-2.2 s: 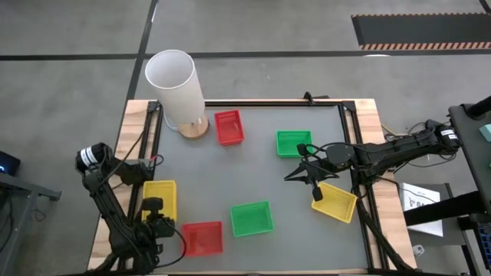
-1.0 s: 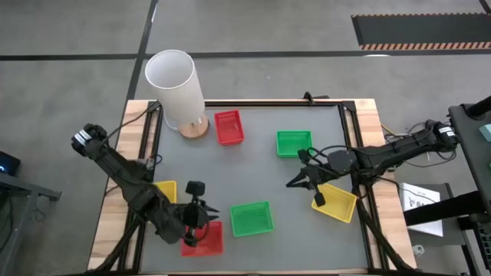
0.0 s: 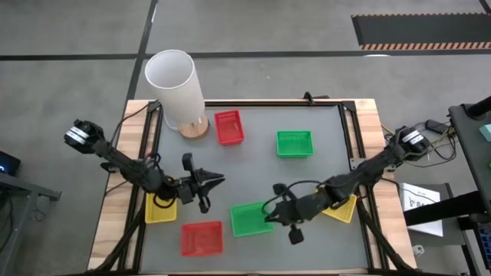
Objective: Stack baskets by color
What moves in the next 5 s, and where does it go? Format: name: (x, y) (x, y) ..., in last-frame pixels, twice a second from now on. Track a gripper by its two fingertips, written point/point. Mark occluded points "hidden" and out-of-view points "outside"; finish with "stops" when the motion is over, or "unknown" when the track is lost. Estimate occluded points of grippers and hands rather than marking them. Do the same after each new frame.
green plastic basket: (252, 219) (252, 219) (252, 219) (252, 219) (250, 217) (257, 198) (271, 171) (287, 146) (294, 137) (293, 139) (293, 141)
robot's right gripper: (265, 221)/(265, 221) (258, 232)/(258, 231) (256, 238)/(255, 229) (254, 234)/(254, 230) (254, 231)/(254, 231) (260, 214)/(260, 214) (276, 177)/(276, 177) (292, 149)/(292, 149) (294, 147)/(294, 147) (293, 149)/(293, 149) (293, 151)/(293, 148)

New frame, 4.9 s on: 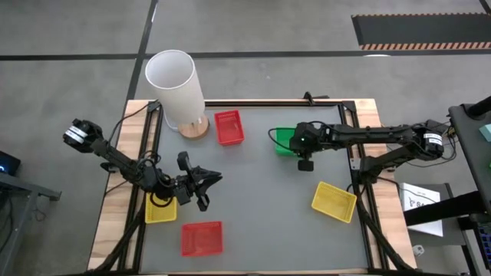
yellow plastic basket: (334, 202) (334, 202) (334, 202) (334, 202) (334, 202) (328, 201) (321, 200) (302, 202) (280, 205) stops
robot's left gripper: (221, 174)/(221, 176) (221, 174)/(222, 176) (222, 175)/(222, 177) (229, 182)/(230, 183) (231, 181)/(231, 183) (231, 181)/(231, 183) (234, 189)/(234, 191) (248, 216)/(248, 219) (262, 213)/(259, 221) (273, 218)/(268, 225) (271, 218)/(270, 220)
robot's right gripper: (293, 150)/(293, 148) (295, 155)/(296, 150) (296, 184)/(296, 180) (310, 209)/(310, 203) (329, 221)/(329, 215) (331, 223)/(332, 217) (327, 216)/(327, 216) (302, 218)/(302, 218) (292, 215)/(292, 215) stops

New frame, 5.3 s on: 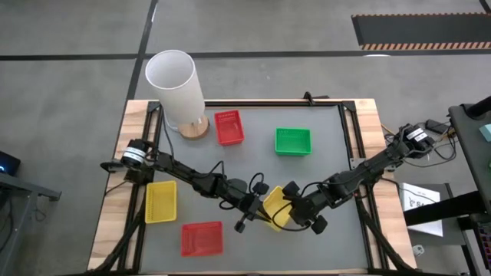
yellow plastic basket: (278, 208) (265, 199) (237, 190) (186, 190) (163, 197) (160, 196) (160, 199) stops
robot's left gripper: (270, 219)/(270, 219) (269, 217)/(269, 217) (236, 210)/(236, 210) (188, 207)/(188, 207) (167, 214)/(167, 214) (167, 210)/(167, 211) (162, 214)/(162, 215) (161, 211)/(161, 219) (186, 224)/(188, 231) (214, 243)/(214, 250) (218, 253)/(218, 261)
robot's right gripper: (290, 216)/(289, 215) (294, 215)/(289, 207) (304, 205)/(300, 197) (294, 212)/(290, 206) (286, 217)/(283, 211) (285, 218)/(282, 212) (285, 219)/(282, 213) (287, 220)/(284, 215) (289, 220)/(285, 214) (294, 221)/(291, 216) (296, 218)/(294, 214)

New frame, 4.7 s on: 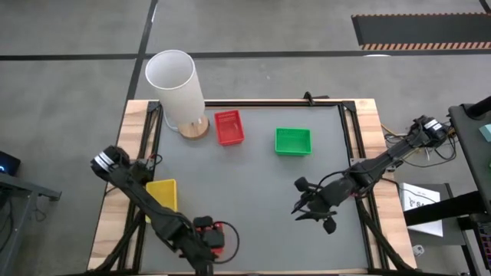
red plastic basket: (202, 238) (202, 238) (202, 238) (202, 238) (200, 234) (198, 227) (199, 220) (200, 209) stops
robot's left gripper: (217, 249)/(217, 257) (217, 253)/(218, 260) (217, 254)/(218, 262) (215, 256)/(217, 263) (212, 257)/(213, 265) (208, 257)/(209, 264) (197, 239)/(197, 247) (199, 238)/(199, 242) (197, 215)/(197, 223) (201, 217)/(200, 225) (202, 219)/(202, 219)
robot's right gripper: (295, 220)/(292, 215) (297, 217)/(295, 214) (300, 223)/(298, 220) stops

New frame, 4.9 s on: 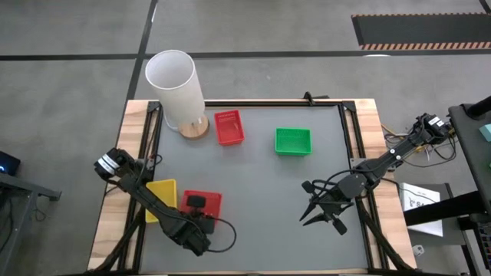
red plastic basket: (201, 208) (211, 210) (222, 212) (230, 212) (235, 212) (240, 213) (242, 211) (242, 196) (236, 157) (228, 123) (228, 124)
robot's left gripper: (202, 219)/(202, 220) (214, 223)/(214, 223) (223, 226)/(223, 226) (226, 224)/(226, 224) (233, 225)/(233, 225) (236, 228)/(236, 228) (237, 226)/(237, 226) (239, 212)/(236, 217) (227, 181)/(228, 187) (219, 173)/(220, 180) (218, 171)/(219, 178)
robot's right gripper: (303, 225)/(300, 222) (294, 215)/(291, 209) (282, 222)/(278, 212) (272, 223)/(268, 214) (259, 231)/(254, 223) (251, 226)/(245, 219) (252, 225)/(252, 225) (252, 214)/(252, 214) (243, 177)/(243, 177) (229, 132)/(229, 132) (228, 135)/(228, 135)

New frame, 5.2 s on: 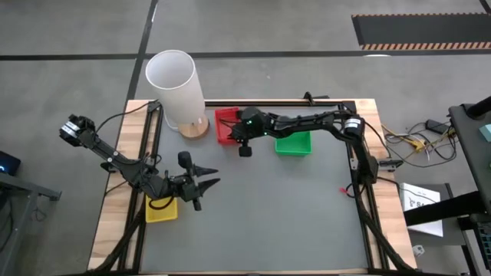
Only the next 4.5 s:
robot's left gripper: (218, 171)/(219, 177) (217, 171)/(218, 178) (209, 168)/(210, 175) (198, 164)/(200, 170) (195, 162)/(197, 168) (185, 152)/(188, 159) (179, 143)/(182, 149) (181, 145)/(184, 152) stops
robot's right gripper: (228, 136)/(228, 136) (232, 138)/(232, 133) (249, 166)/(248, 162) (283, 163)/(283, 160) (302, 155)/(302, 152) (311, 155)/(312, 152) (312, 162)/(312, 159) stops

